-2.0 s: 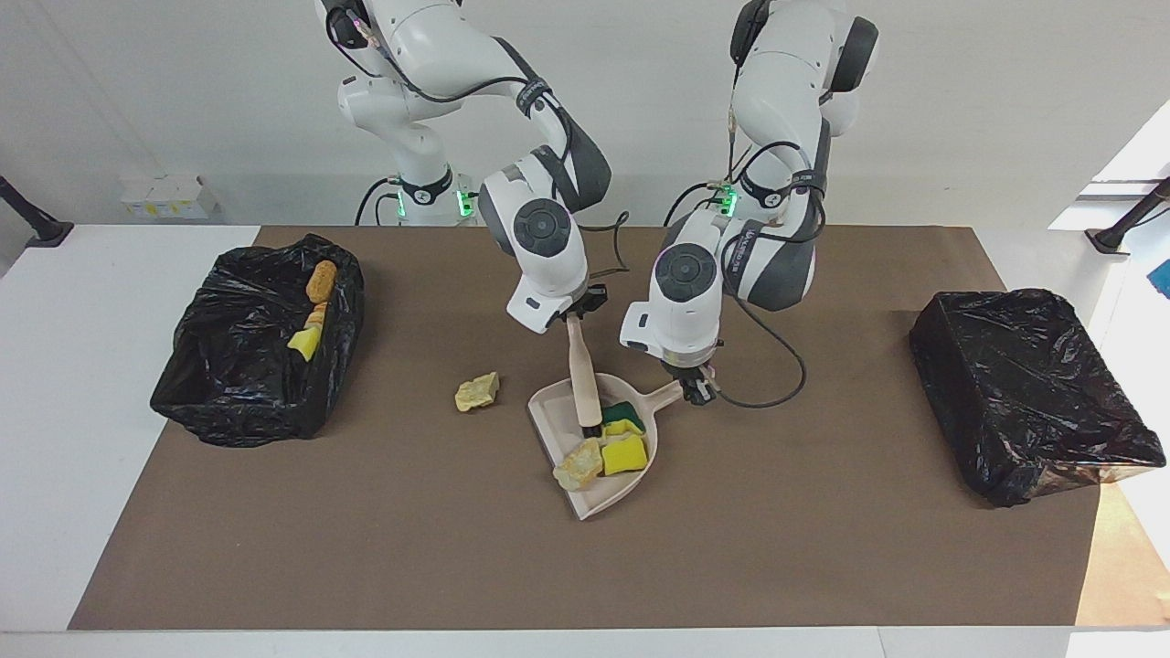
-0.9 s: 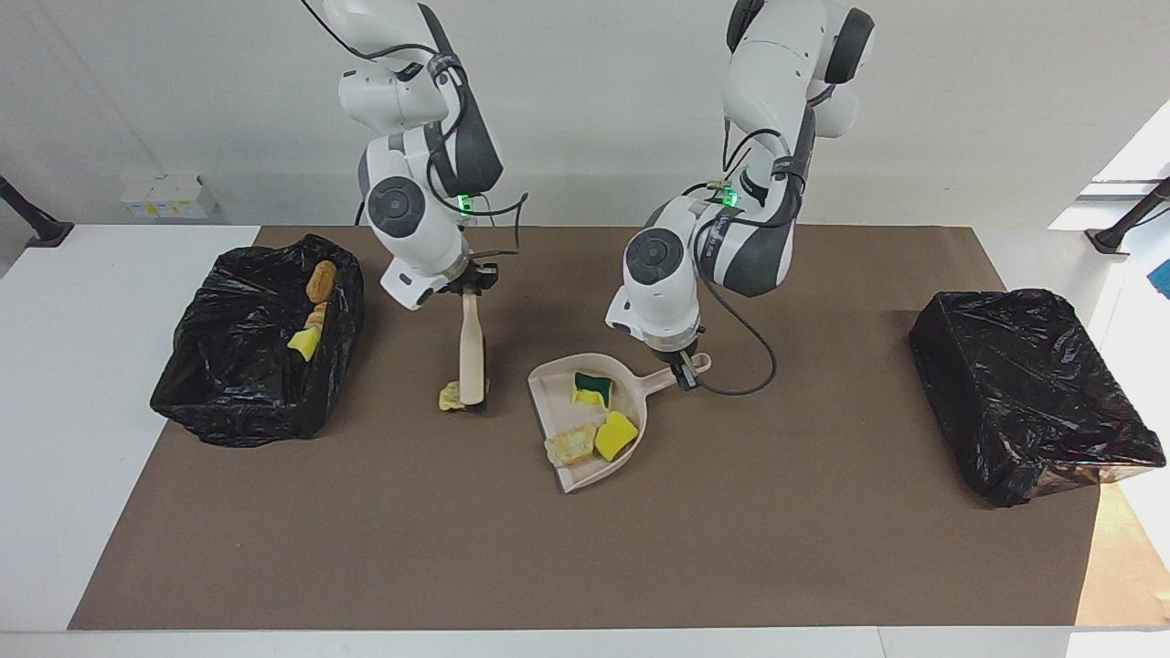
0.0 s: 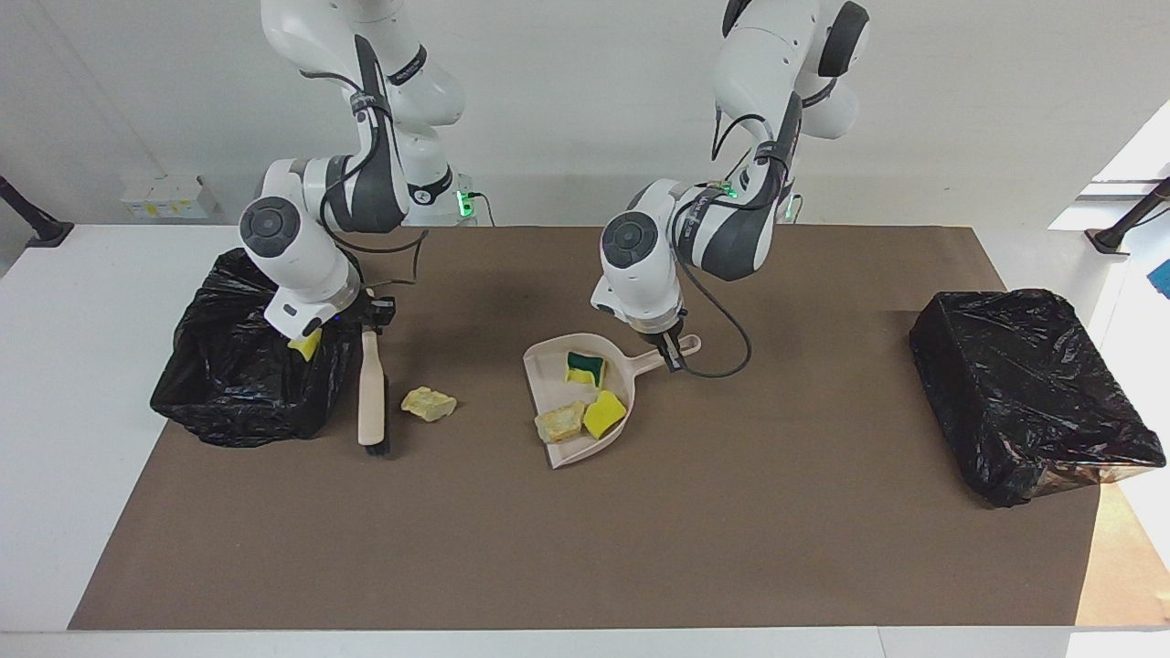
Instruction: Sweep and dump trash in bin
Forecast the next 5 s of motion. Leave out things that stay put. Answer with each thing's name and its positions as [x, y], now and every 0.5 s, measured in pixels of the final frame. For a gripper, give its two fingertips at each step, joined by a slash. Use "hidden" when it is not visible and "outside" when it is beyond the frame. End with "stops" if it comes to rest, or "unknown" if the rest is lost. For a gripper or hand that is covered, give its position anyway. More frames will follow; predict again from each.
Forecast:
beige hand brush: [371, 387] [448, 377] [509, 356] [536, 339] [532, 311] [567, 256] [607, 242] stops
beige dustpan: [589, 395] [580, 388] [578, 385] [585, 382] [611, 382] [638, 380] [725, 373] [834, 366] [981, 349] [1061, 350] [1107, 347]
pale yellow bread chunk: [428, 404] [490, 394] [541, 380] [571, 373] [593, 371] [620, 369] [705, 361] [814, 353] [957, 335] [1039, 337] [1058, 344]
bread piece with golden crust: [559, 422] [551, 416] [549, 414] [553, 412] [577, 407] [604, 406] [691, 399] [803, 393] [954, 375] [1034, 376] [1061, 382]
yellow sponge piece: [603, 413] [593, 406] [592, 405] [596, 405] [619, 410] [646, 411] [733, 408] [847, 400] [998, 380] [1090, 375] [1122, 376]
green and yellow sponge piece: [585, 369] [577, 363] [582, 361] [592, 363] [617, 366] [646, 366] [731, 357] [838, 349] [979, 329] [1067, 327] [1097, 327]
robot's left gripper: [668, 351]/[674, 365] [658, 346]/[664, 360] [655, 347]/[661, 361] [665, 359]/[670, 374] [691, 378]/[694, 393] [727, 381]/[730, 397] [814, 379]/[818, 396] [928, 372]/[934, 390] [1083, 342]/[1092, 359] outside outside
robot's right gripper: [366, 332]/[379, 330] [431, 325]/[443, 321] [516, 299]/[528, 295] [516, 291]/[528, 288] [509, 256]/[522, 253] [557, 203]/[570, 202] [597, 200]/[610, 199] [607, 196]/[618, 196] [605, 203]/[616, 203] stops

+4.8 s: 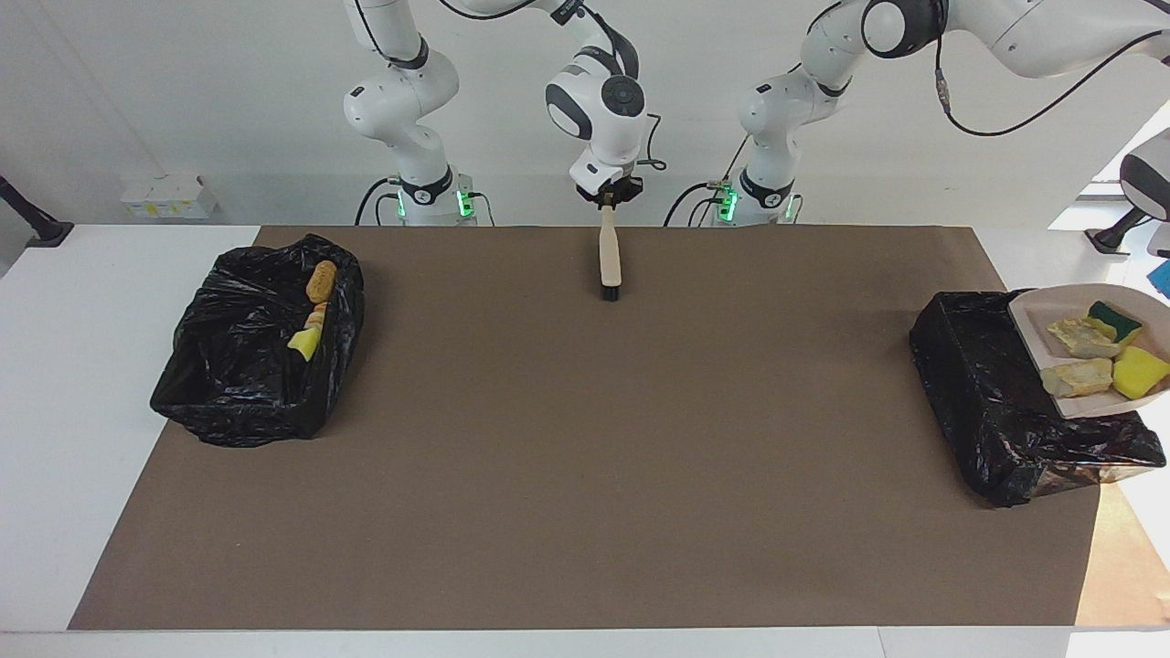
beige dustpan: [1102, 351] [1112, 343] [1122, 335] [1123, 331] [1051, 344] [936, 351] [870, 384] [826, 407] [743, 413] [679, 417] [633, 423]
pale yellow bread chunk: [1082, 338] [1032, 350] [981, 362] stops
bread piece with golden crust: [1077, 377] [1044, 387] [1012, 398] stops
yellow sponge piece: [1139, 373] [1103, 379] [1067, 385] [1066, 377] hidden [1066, 377] stops
green and yellow sponge piece: [1113, 325] [1078, 330] [1043, 334] [1005, 342] stops
robot's left gripper: outside outside outside outside outside [1047, 301]/[1058, 318] [951, 321]/[966, 336] [895, 335]/[911, 349] [778, 329]/[796, 337] [662, 316]/[680, 321] [626, 340]/[643, 343]
robot's right gripper: [601, 208]/[612, 208] [603, 210]/[614, 210] [604, 214]/[616, 214] [592, 215]/[627, 217] [569, 212]/[613, 217] [523, 207]/[572, 214] [466, 207]/[518, 214] [451, 206]/[504, 214] [403, 211]/[461, 217] [339, 228]/[403, 235] [329, 233]/[396, 237]

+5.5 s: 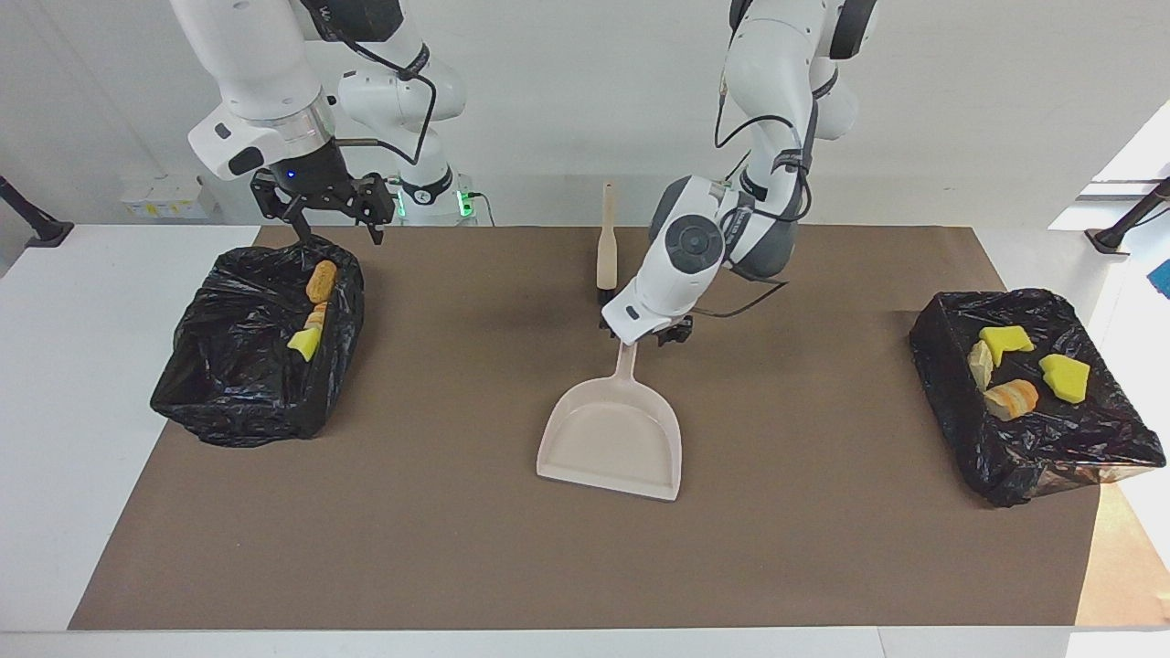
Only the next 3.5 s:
robot's left gripper: [615, 335]/[657, 343] [698, 340]/[750, 341] [795, 353]/[852, 355] [861, 341]/[919, 346] [860, 341]/[920, 345] [887, 325]/[948, 327] [906, 284]/[967, 286] [894, 237]/[955, 239]

